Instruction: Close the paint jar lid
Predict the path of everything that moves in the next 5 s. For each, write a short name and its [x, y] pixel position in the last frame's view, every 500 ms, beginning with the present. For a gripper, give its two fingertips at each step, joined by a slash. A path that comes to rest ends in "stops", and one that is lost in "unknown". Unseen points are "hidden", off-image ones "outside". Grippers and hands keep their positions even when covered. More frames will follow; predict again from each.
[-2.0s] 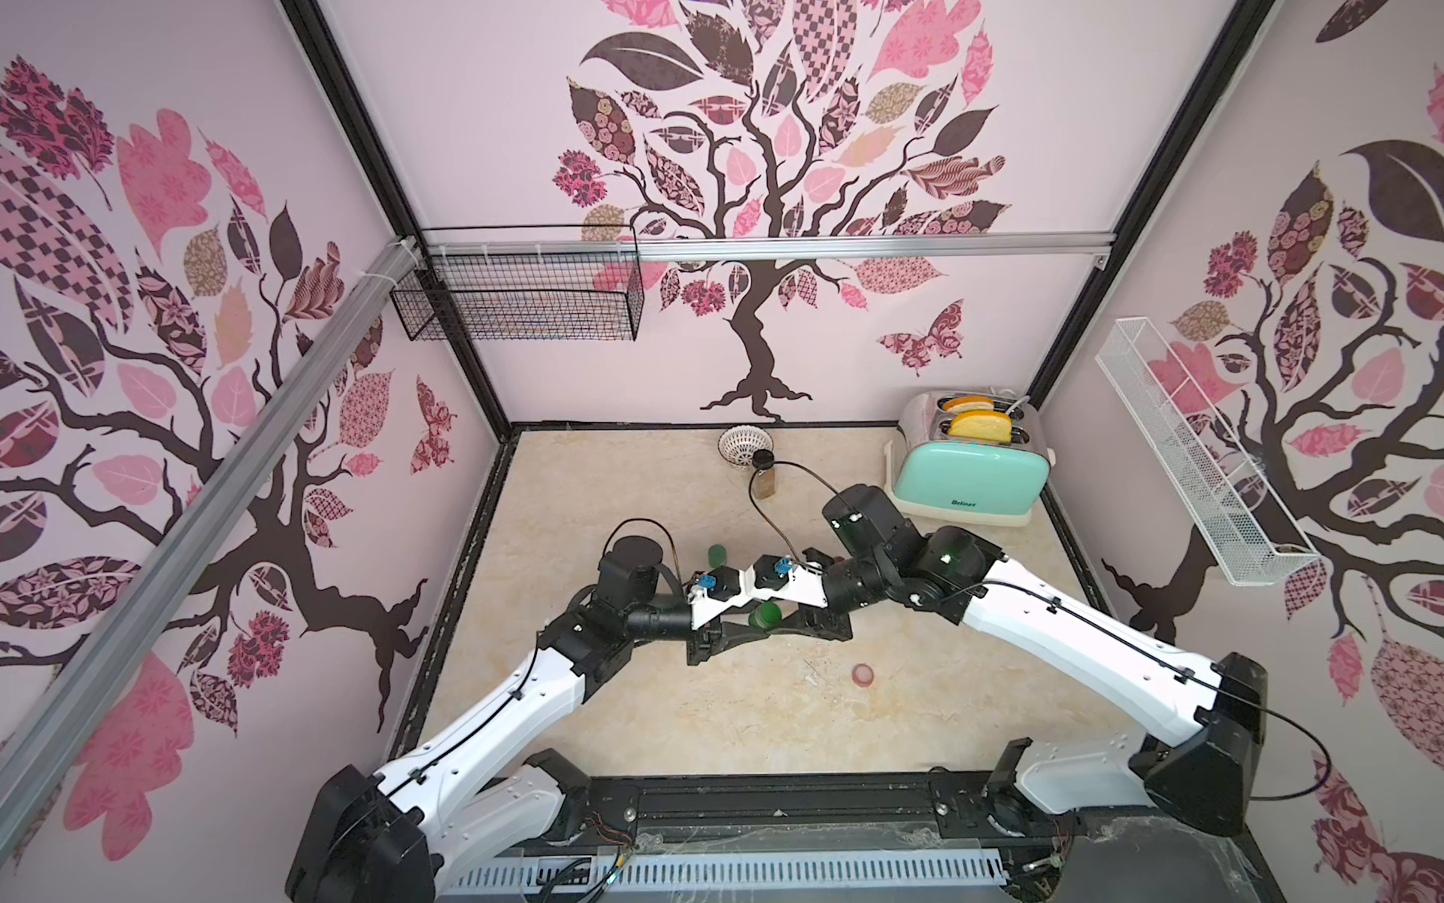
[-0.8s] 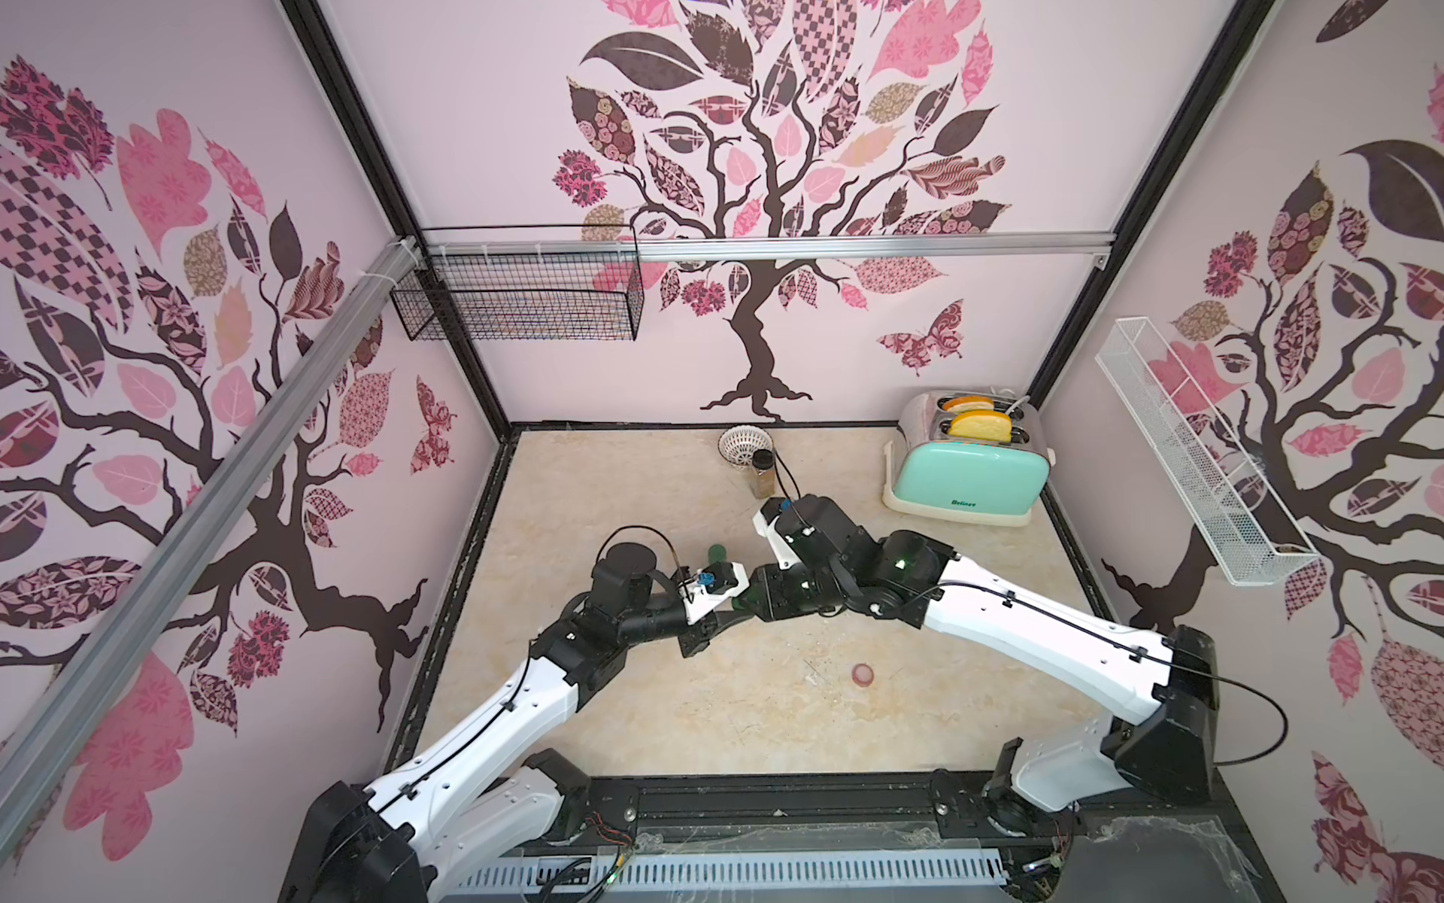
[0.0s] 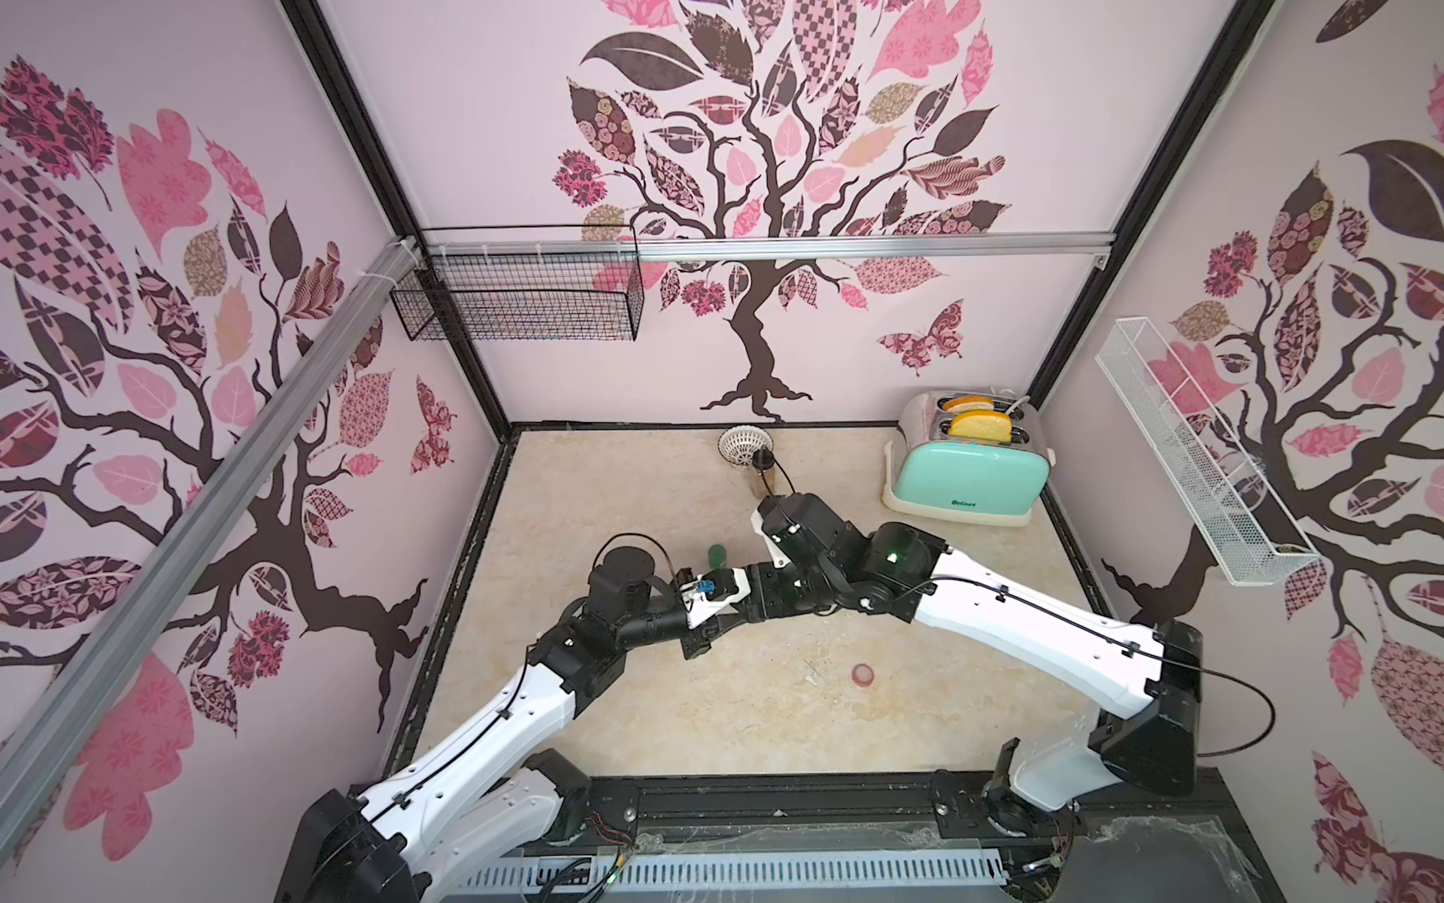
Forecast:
green paint jar: [747, 600] [748, 600] [749, 600] [749, 600] hidden hidden [754, 555] stops
robot's left gripper: [751, 592]/[757, 613] [755, 591]/[761, 613] [755, 591]/[761, 612] [750, 579]/[763, 621] [718, 532]/[754, 592] stops
robot's right gripper: [732, 597]/[770, 592] [761, 576]/[794, 574] [747, 596]/[773, 593] [748, 595]/[764, 594] [764, 549]/[779, 548] [747, 555]/[761, 553] [742, 551]/[791, 544] [816, 529]/[867, 530] [822, 558]/[860, 558] [823, 566]/[849, 566] [826, 565]/[843, 565]

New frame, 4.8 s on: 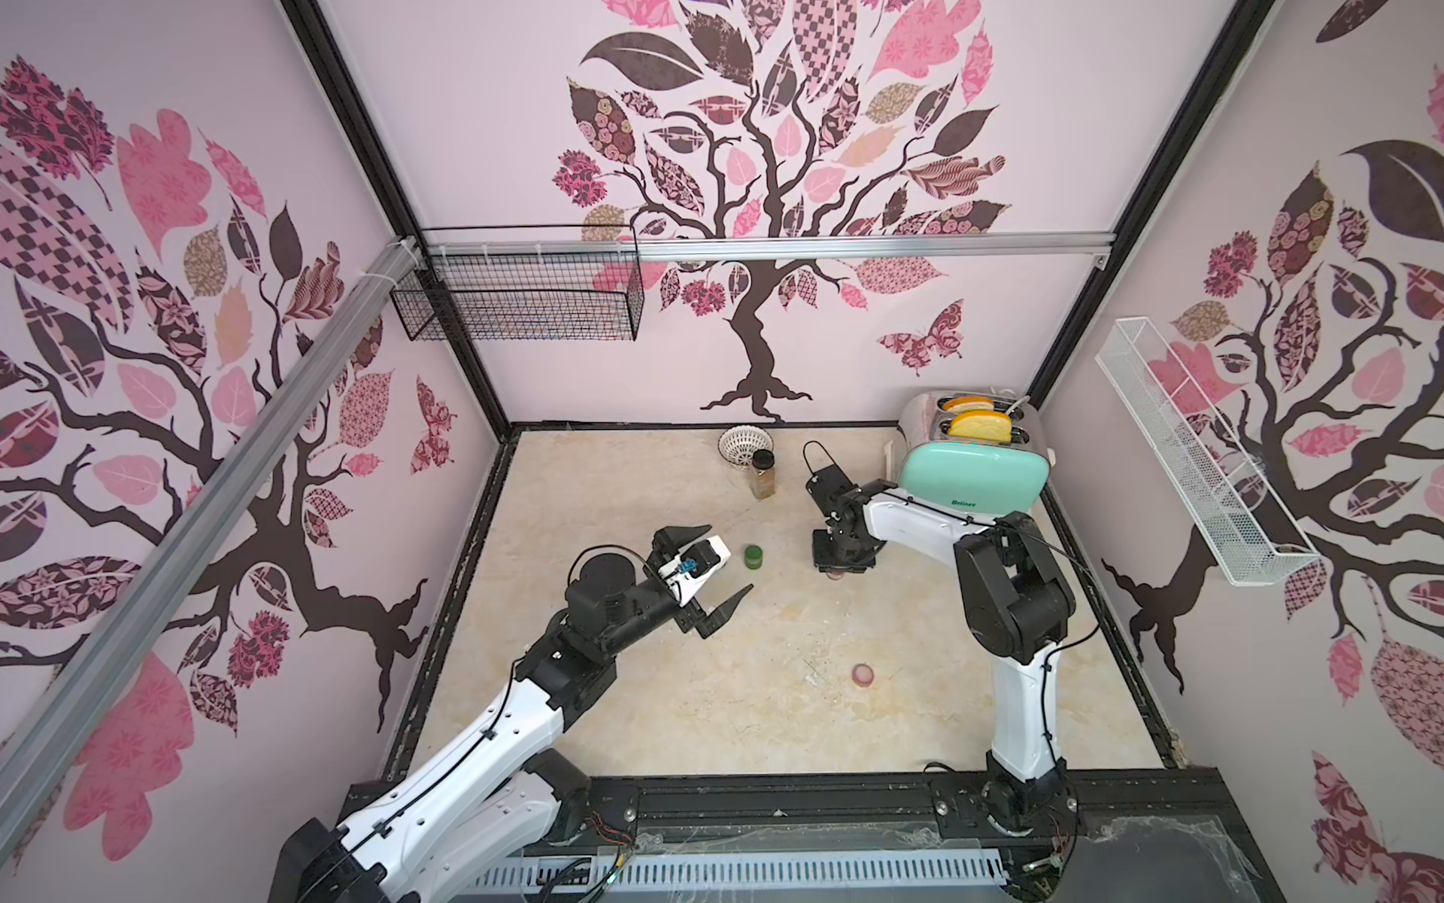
magenta paint jar: [837, 567] hidden hidden hidden hidden hidden hidden hidden hidden [772, 562] [769, 560]
robot's left gripper: [713, 529]/[751, 585] [722, 534]/[759, 590] [748, 546]/[776, 601] [772, 551]/[793, 599] [778, 558]/[795, 596] [780, 562]/[793, 592] [782, 568]/[790, 588] [780, 566]/[789, 585] [775, 558]/[784, 578] stops
robot's right gripper: [826, 566]/[844, 566] [826, 549]/[842, 549] [792, 551]/[808, 547] [776, 569]/[792, 565] [772, 576]/[788, 572] [770, 577]/[786, 573] [769, 578]/[786, 574] [762, 575]/[795, 568] [809, 508]/[856, 502] [849, 596]/[901, 592] [855, 651]/[903, 651]

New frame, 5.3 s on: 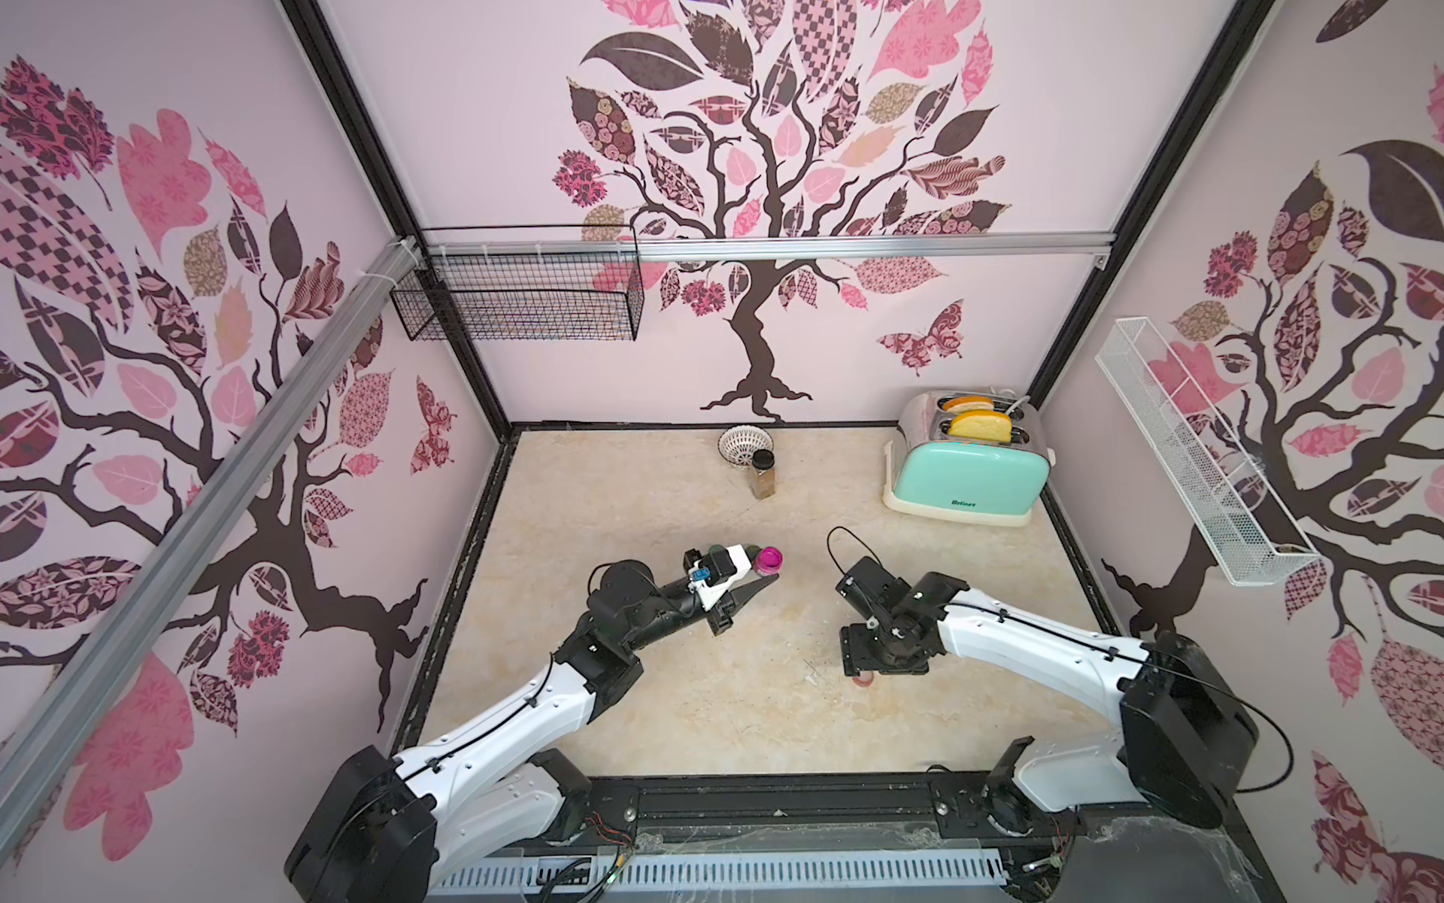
magenta paint jar: [769, 560] [769, 560] [769, 560] [769, 560] [769, 560] [773, 571] [779, 584] stops
pink jar lid: [862, 673] hidden hidden hidden hidden hidden hidden hidden hidden [781, 594] [781, 594]
robot's left gripper: [766, 554]/[776, 573] [766, 554]/[776, 574] [766, 554]/[776, 574] [765, 554]/[775, 574] [765, 555]/[775, 575] [771, 564]/[780, 584] [779, 576]/[786, 597] stops
robot's right gripper: [847, 664]/[892, 663] [843, 671]/[876, 669] [847, 675]/[874, 674] [849, 676]/[872, 675] [852, 676]/[871, 675] [832, 597]/[850, 594] [807, 566]/[823, 562] [785, 579]/[801, 574] [782, 587]/[798, 581] [775, 590]/[791, 584] [766, 590]/[789, 582]

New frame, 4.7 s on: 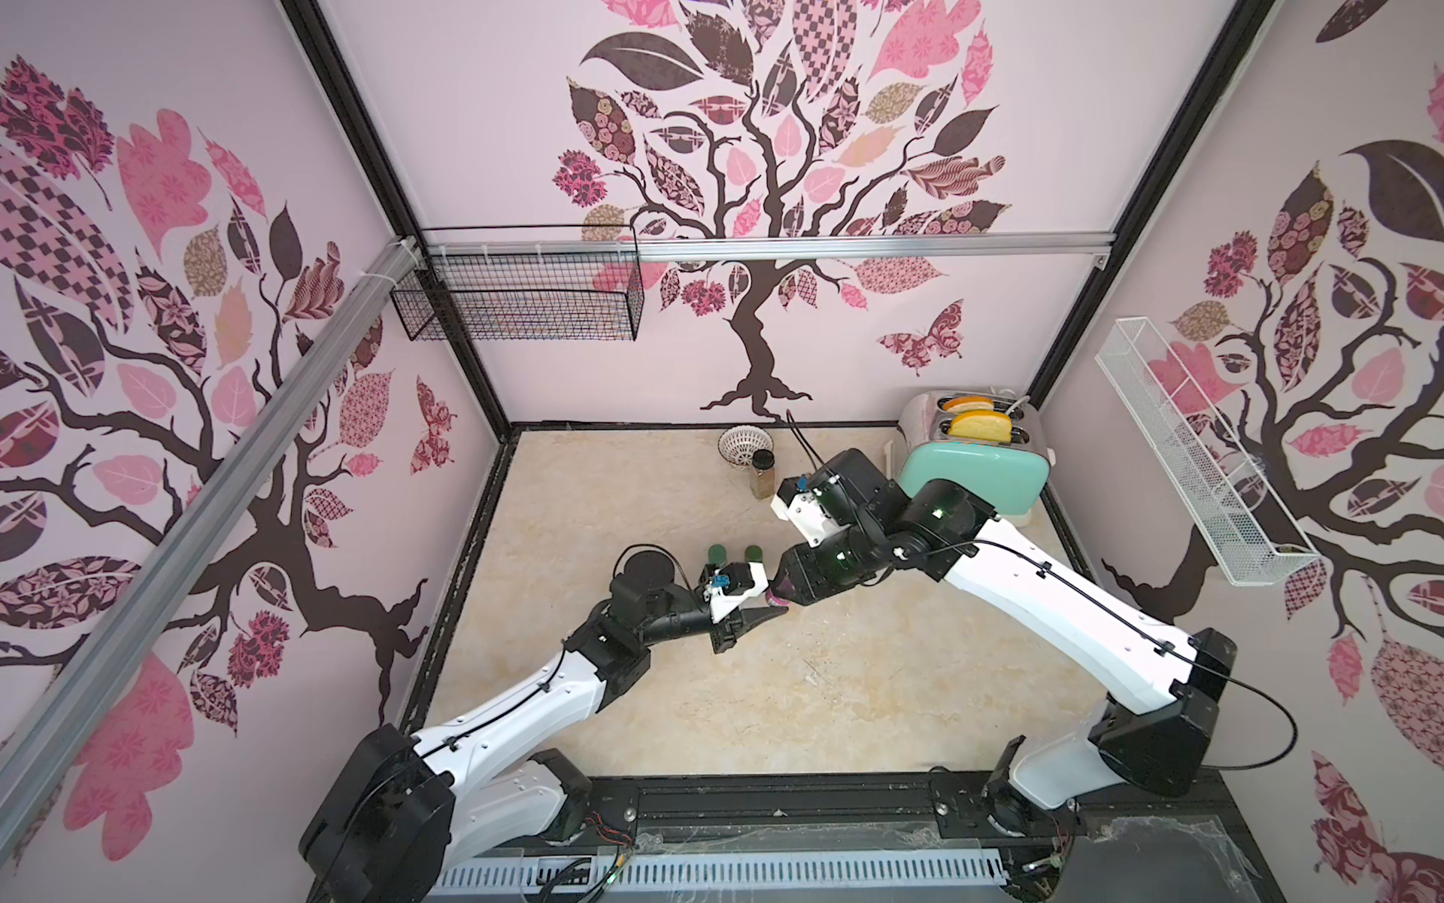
robot's right gripper: [772, 592]/[791, 585] [762, 586]/[792, 575] [772, 570]/[814, 555] [780, 583]/[822, 569] [778, 582]/[822, 563] [804, 595]/[830, 556] [797, 632]/[796, 586] [792, 630]/[789, 596] [790, 626]/[788, 600] [784, 619]/[785, 599] [766, 597]/[778, 585]

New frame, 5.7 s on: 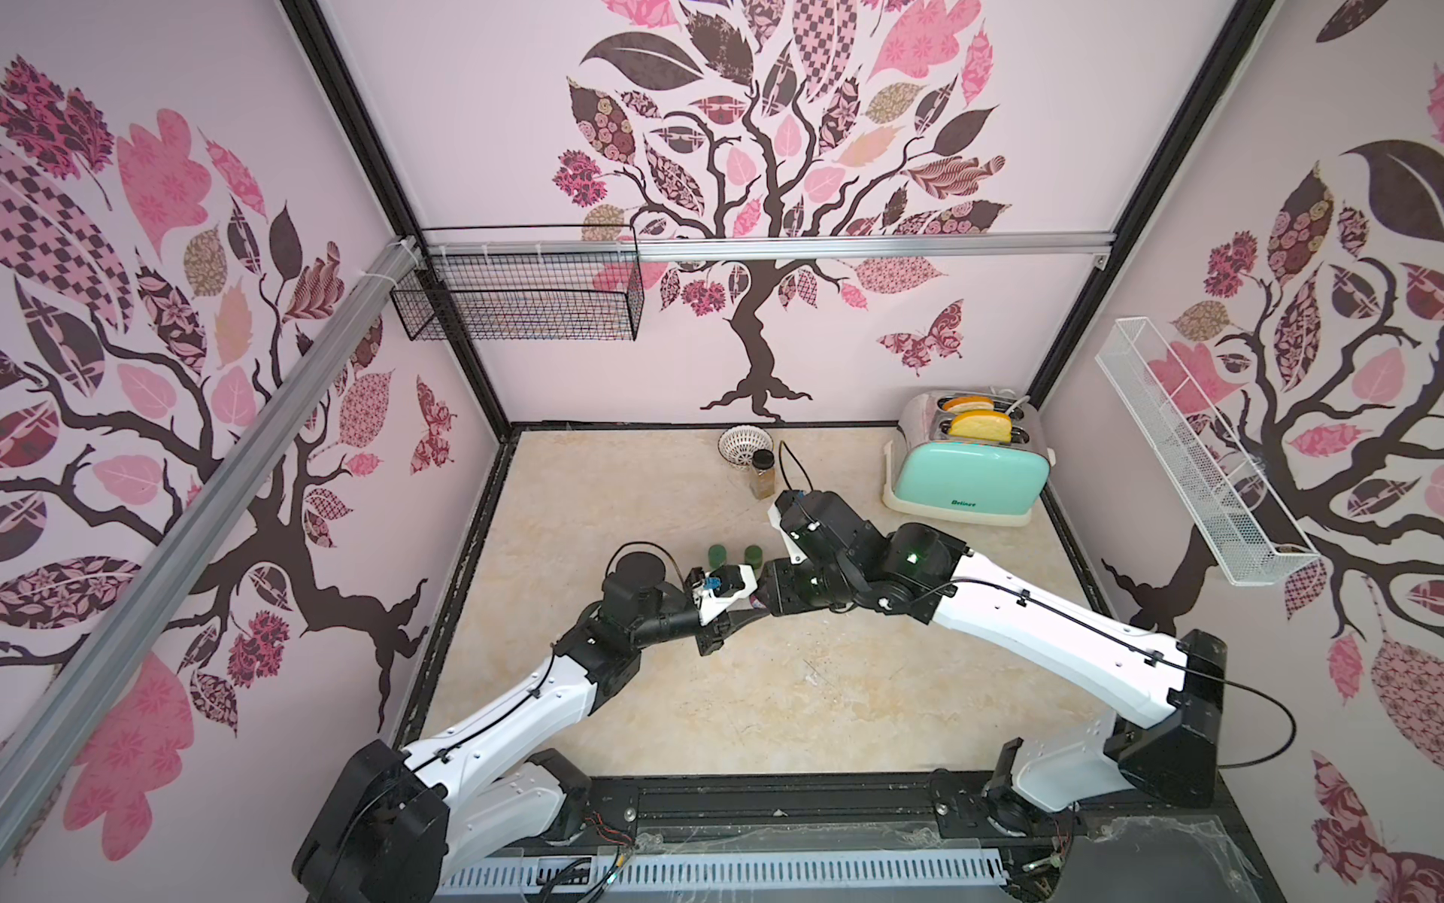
robot's right gripper: [753, 592]/[776, 589] [788, 567]/[820, 541] [788, 628]/[795, 582] [785, 630]/[787, 588] [782, 621]/[783, 600] [761, 608]/[773, 594] [746, 599]/[764, 597] [763, 567]/[795, 552] [778, 614]/[791, 570] [773, 624]/[777, 589] [773, 623]/[777, 589]

